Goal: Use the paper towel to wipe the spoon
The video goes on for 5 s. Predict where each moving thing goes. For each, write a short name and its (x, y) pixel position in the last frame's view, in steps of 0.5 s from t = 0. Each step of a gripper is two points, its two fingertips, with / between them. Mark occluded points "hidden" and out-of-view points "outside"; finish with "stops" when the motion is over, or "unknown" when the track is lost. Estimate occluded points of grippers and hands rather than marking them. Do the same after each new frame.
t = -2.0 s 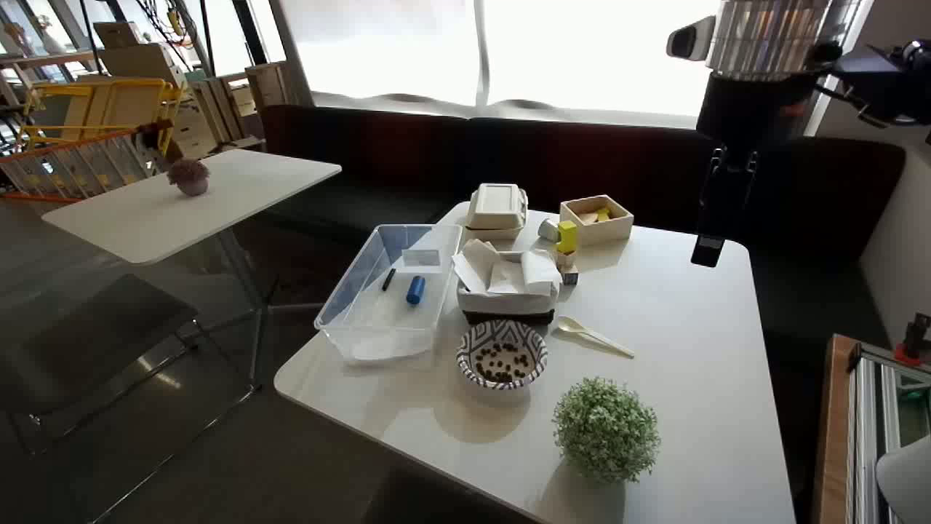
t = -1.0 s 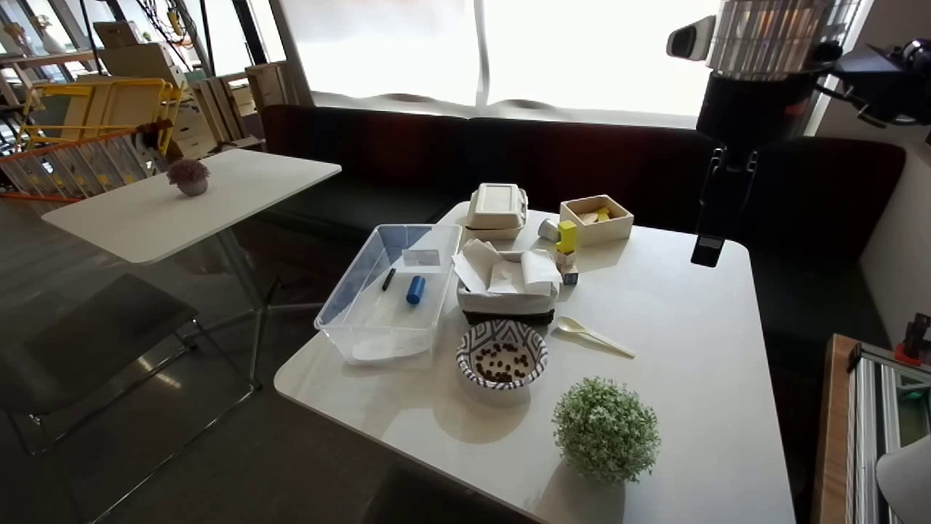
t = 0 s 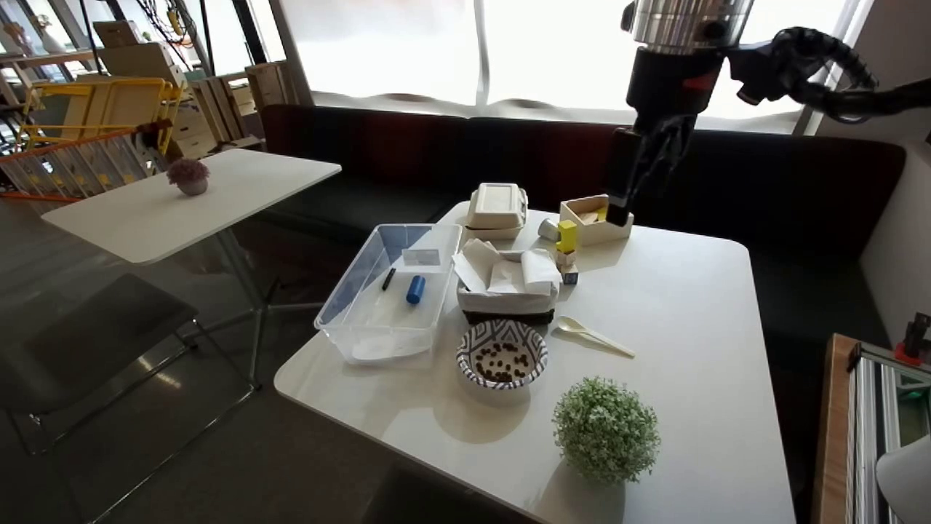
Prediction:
white paper towel: (525, 272) (525, 272) (525, 272) (525, 272) (525, 272) (524, 273) (528, 275) (553, 271) (589, 272) (622, 286) (614, 321)
gripper: (651, 196)/(618, 222) (614, 206)/(566, 222) (586, 237)/(534, 248) (570, 245)/(521, 255) (559, 255)/(513, 265) (545, 274)/(523, 280) (540, 273)/(539, 273) (555, 235)/(554, 235) (620, 240)/(620, 240) (627, 250)/(626, 250) (619, 281)/(618, 281)

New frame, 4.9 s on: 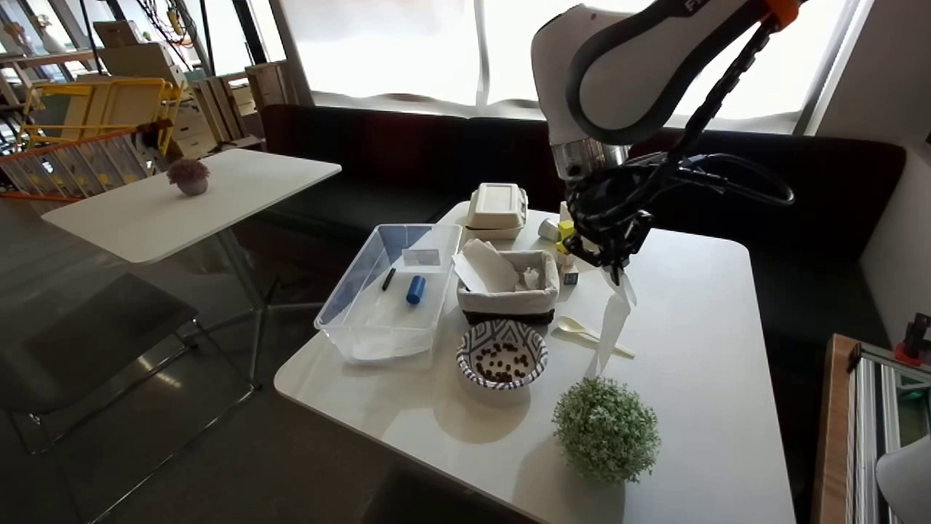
white paper towel: (615, 319) (603, 336) (597, 325) (596, 327) (598, 329) (598, 332) (601, 335) (599, 332) (598, 330) (606, 331) (620, 336)
cream plastic spoon: (591, 336) (591, 336) (591, 336) (591, 336) (591, 336) (591, 336) hidden hidden (592, 335) (602, 341) (617, 348)
gripper: (621, 279)/(620, 279) (593, 287)/(592, 287) (578, 287)/(577, 287) (575, 305)/(575, 305) (570, 304)/(569, 304) (567, 321)/(567, 321) (571, 329)/(571, 329) (560, 321)/(560, 321) (563, 326)/(562, 326) (571, 328)/(571, 328) (587, 334)/(587, 334)

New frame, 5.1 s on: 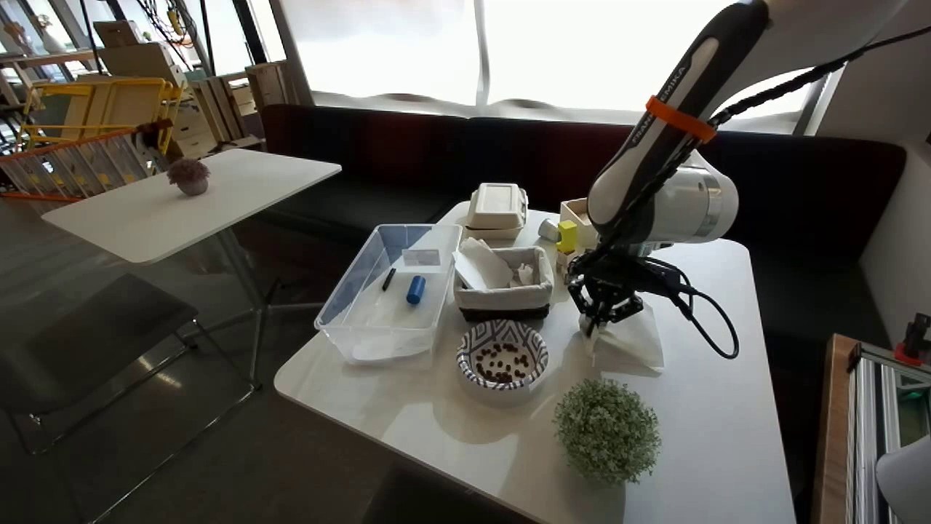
white paper towel: (624, 338) (626, 337) (628, 336) (630, 335) (630, 332) (629, 330) (625, 318) (630, 311) (638, 282) (646, 253) (653, 227)
gripper: (592, 334)/(591, 334) (599, 330)/(599, 330) (601, 306)/(601, 306) (602, 309)/(601, 309) (601, 328)/(600, 327) (597, 330)/(597, 329) (600, 310)/(600, 310) (611, 276)/(610, 276) (625, 239)/(625, 239) (654, 203)/(654, 203) (659, 199)/(659, 199)

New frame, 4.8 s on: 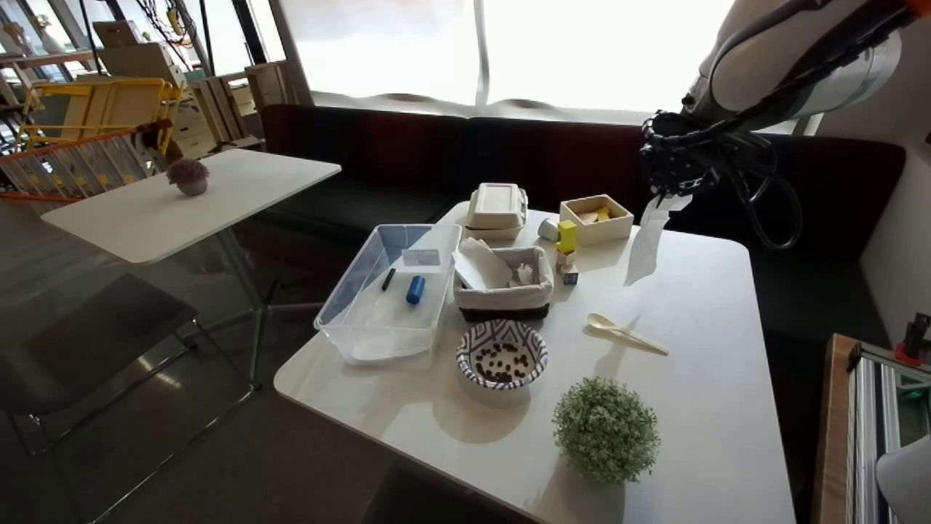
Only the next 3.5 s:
white paper towel: (650, 236) (654, 219) (652, 232) (673, 269) (672, 269) (650, 271) (637, 270) (640, 271)
gripper: (656, 205)/(655, 204) (659, 184)/(658, 184) (660, 204)/(660, 204) (700, 252)/(700, 252) (710, 270)/(710, 270) (681, 266)/(681, 266) (671, 256)/(654, 254) (695, 241)/(652, 238)

